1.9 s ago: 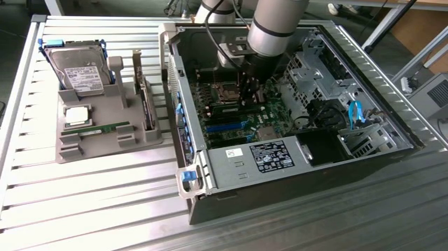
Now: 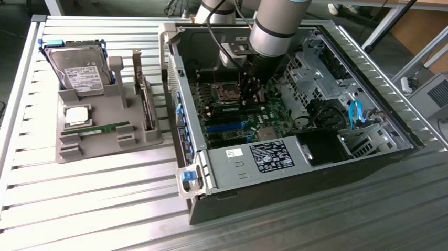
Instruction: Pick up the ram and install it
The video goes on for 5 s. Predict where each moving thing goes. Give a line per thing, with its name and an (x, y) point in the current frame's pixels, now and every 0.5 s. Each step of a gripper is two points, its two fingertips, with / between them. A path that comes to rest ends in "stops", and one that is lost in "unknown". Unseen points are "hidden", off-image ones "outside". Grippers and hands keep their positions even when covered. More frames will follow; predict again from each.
black robot gripper: (242, 107)/(242, 105) (242, 107)/(242, 105) (242, 107)/(242, 105) (243, 107)/(242, 105) (243, 108)/(242, 105) (244, 108)/(242, 104) (244, 108)/(241, 102) (245, 108)/(240, 101) (246, 103)/(242, 97) (246, 97)/(244, 92) (251, 95)/(249, 92)

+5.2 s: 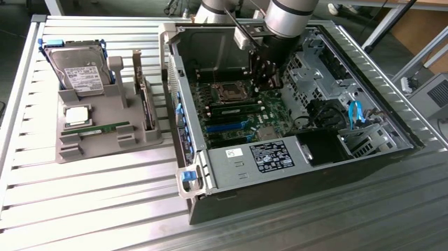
black robot gripper: (255, 94)/(253, 91) (263, 94)/(261, 91) (269, 93)/(266, 91) (272, 94)/(269, 92) (275, 94)/(272, 92) (278, 94)/(275, 92) (279, 94)/(276, 92) (275, 96)/(273, 94) (272, 98)/(269, 96) (268, 100)/(265, 98) (265, 101)/(262, 99)

